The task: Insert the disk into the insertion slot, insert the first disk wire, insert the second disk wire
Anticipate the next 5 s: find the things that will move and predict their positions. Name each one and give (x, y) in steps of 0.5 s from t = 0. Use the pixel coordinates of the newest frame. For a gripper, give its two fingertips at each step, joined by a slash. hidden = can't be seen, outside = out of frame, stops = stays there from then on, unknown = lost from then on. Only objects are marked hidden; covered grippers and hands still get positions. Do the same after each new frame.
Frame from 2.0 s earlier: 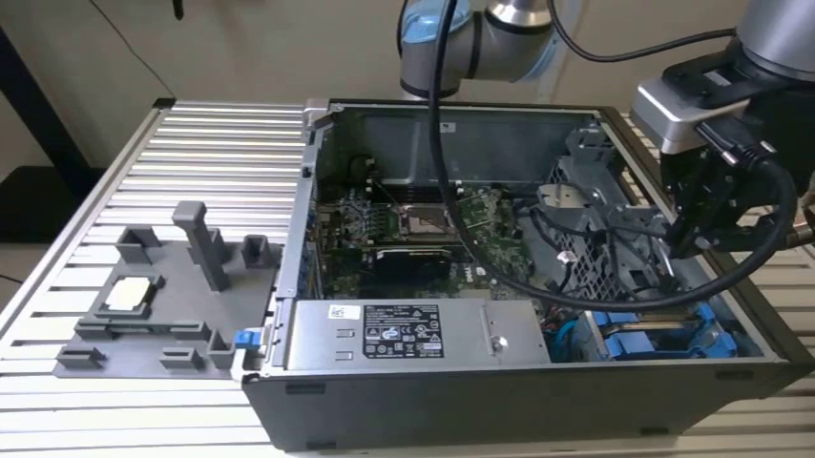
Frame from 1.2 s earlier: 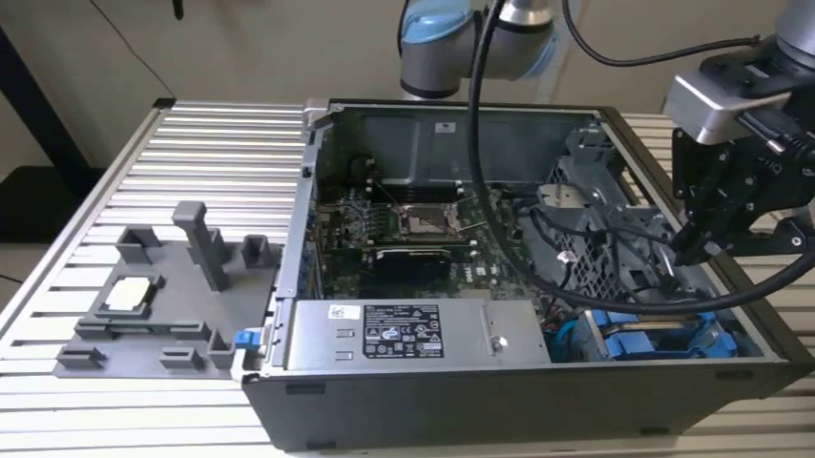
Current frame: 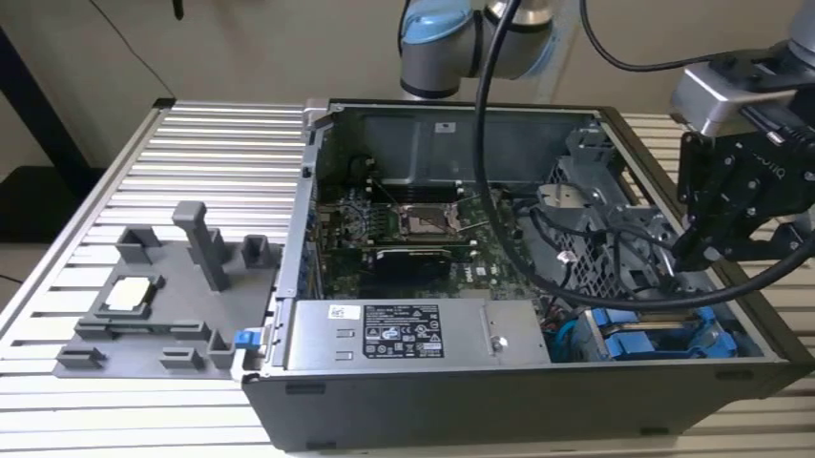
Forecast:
gripper: (684, 255)/(690, 263) (682, 256)/(688, 264) (681, 254)/(687, 263) (684, 258)/(690, 267) (688, 262)/(694, 271) (687, 265)/(693, 274) (686, 267)/(692, 276) stops

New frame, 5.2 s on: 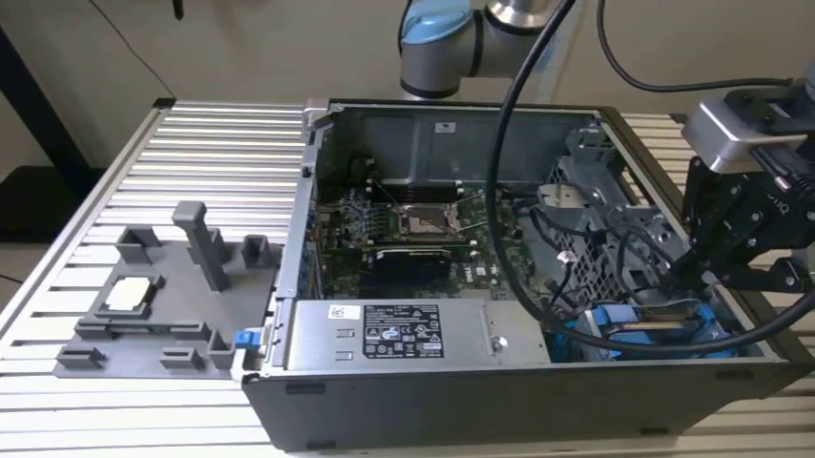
gripper: (682, 274)/(688, 283) (681, 278)/(686, 287) (681, 282)/(686, 291) (680, 285)/(685, 294) (680, 289)/(685, 297) (678, 291)/(683, 300) (677, 293)/(682, 302) (677, 294)/(682, 303) (676, 296)/(681, 304) stops

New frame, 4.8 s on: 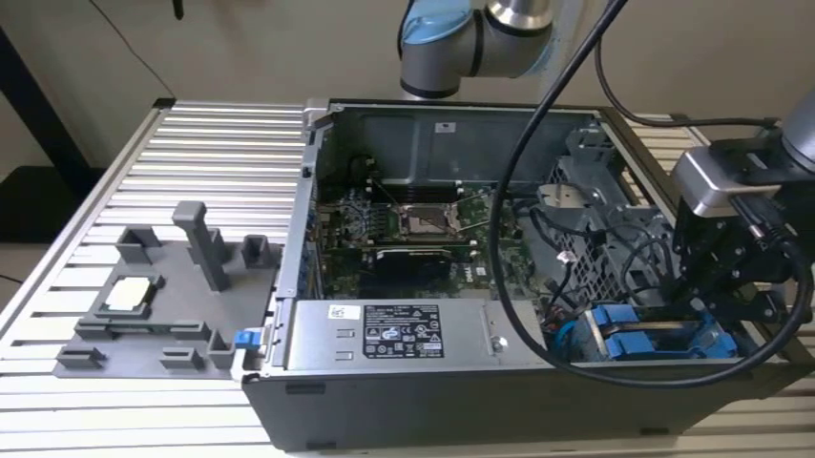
gripper: (673, 300)/(678, 308) (672, 300)/(677, 309) (673, 294)/(682, 310) (685, 280)/(695, 297) (699, 265)/(710, 281) (712, 250)/(724, 267) (714, 249)/(726, 266) (708, 243)/(720, 259) (697, 229)/(708, 244) (687, 216)/(697, 231) (678, 213)/(688, 227)

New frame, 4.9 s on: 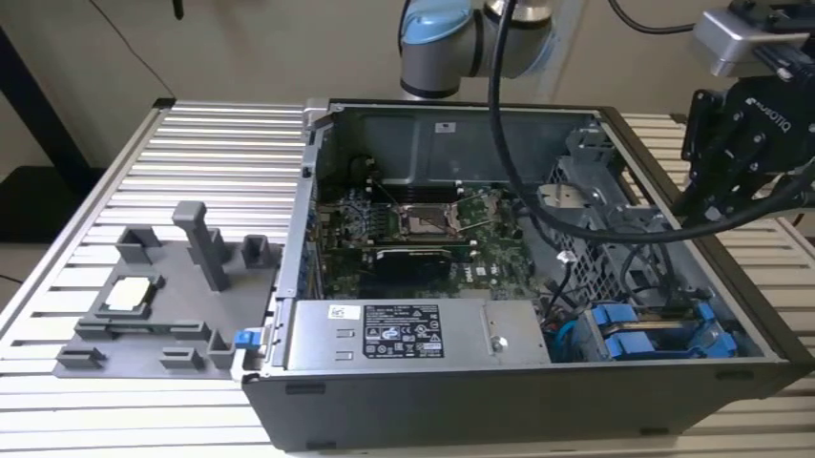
gripper: (681, 213)/(691, 227) (664, 213)/(673, 227) (646, 213)/(654, 228) (628, 214)/(636, 228) (611, 214)/(619, 229) (597, 214)/(604, 229) (589, 215)/(596, 229) (592, 219)/(599, 233) stops

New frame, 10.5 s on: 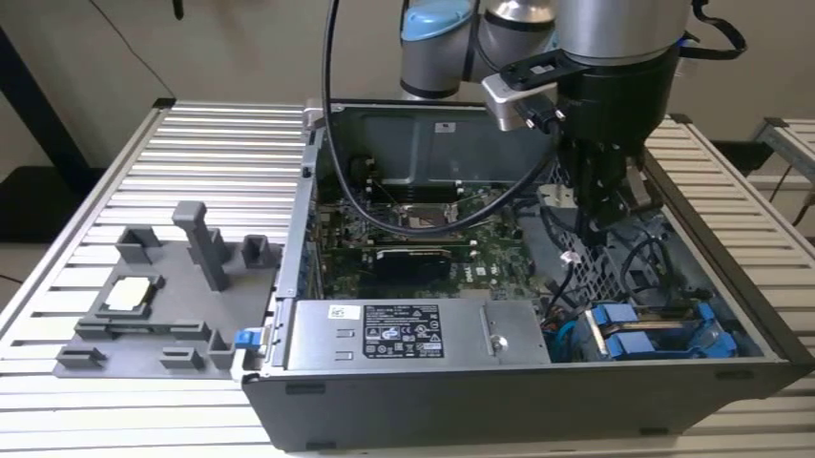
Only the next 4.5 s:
black disk cable with wide connector: (565, 230) (567, 231) (569, 232) (577, 235) (585, 238) (592, 241) (599, 245) stops
gripper: (588, 235)/(591, 239) (588, 235)/(591, 239) (593, 238)/(596, 242) (604, 246)/(608, 250) (617, 256)/(620, 261) (629, 269)/(632, 273) (639, 282)/(643, 287) (648, 295)/(652, 300) (644, 289)/(648, 294) (636, 275)/(640, 280)

